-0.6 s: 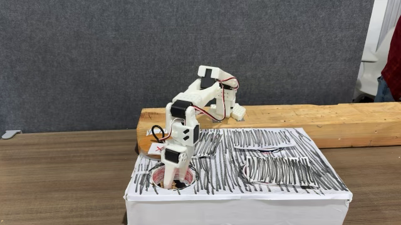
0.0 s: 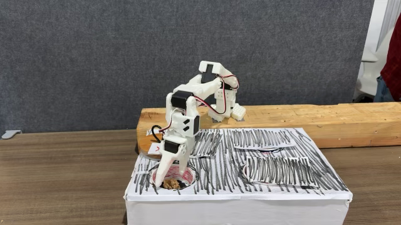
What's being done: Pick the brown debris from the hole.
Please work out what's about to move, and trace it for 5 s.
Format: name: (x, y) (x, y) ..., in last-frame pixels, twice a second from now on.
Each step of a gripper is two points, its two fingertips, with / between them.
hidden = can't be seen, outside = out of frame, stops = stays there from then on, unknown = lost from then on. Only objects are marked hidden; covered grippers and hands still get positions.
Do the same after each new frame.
brown debris lump: (171, 184) (172, 184) (172, 184) (173, 185) (175, 178) (174, 172) (181, 148) (229, 151) (231, 153) (234, 161) (236, 166)
white robot gripper: (157, 187)/(182, 175) (162, 188)/(182, 177) (167, 189)/(182, 179) (168, 189)/(181, 184) (178, 185)/(182, 181) (177, 179)/(181, 175) (186, 155)/(189, 151) (238, 156)/(237, 152) (239, 159)/(238, 153) (241, 164)/(238, 153) (242, 167)/(238, 154)

